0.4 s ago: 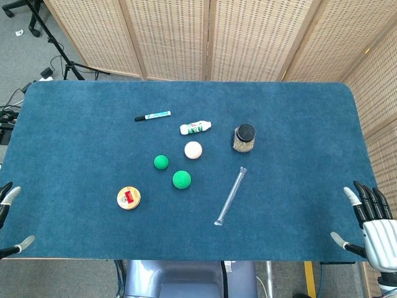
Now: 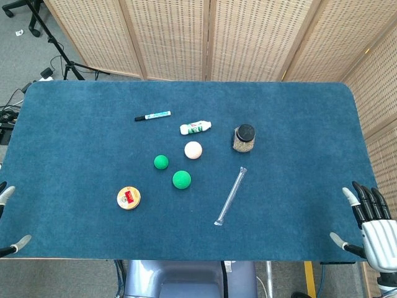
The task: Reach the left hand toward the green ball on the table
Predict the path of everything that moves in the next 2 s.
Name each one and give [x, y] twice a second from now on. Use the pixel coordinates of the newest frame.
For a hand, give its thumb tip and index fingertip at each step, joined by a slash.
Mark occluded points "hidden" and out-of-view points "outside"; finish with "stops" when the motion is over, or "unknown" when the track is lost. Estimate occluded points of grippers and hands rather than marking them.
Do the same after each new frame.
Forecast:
left robot hand: [30, 236]/[14, 188] [30, 225]/[13, 183] [70, 211]/[84, 181] [138, 202]/[155, 182] [161, 196]/[174, 178]
right robot hand: [331, 233]/[344, 189] [330, 234]/[342, 189] [333, 232]/[346, 186] [336, 229]/[351, 183] [341, 226]/[358, 180]

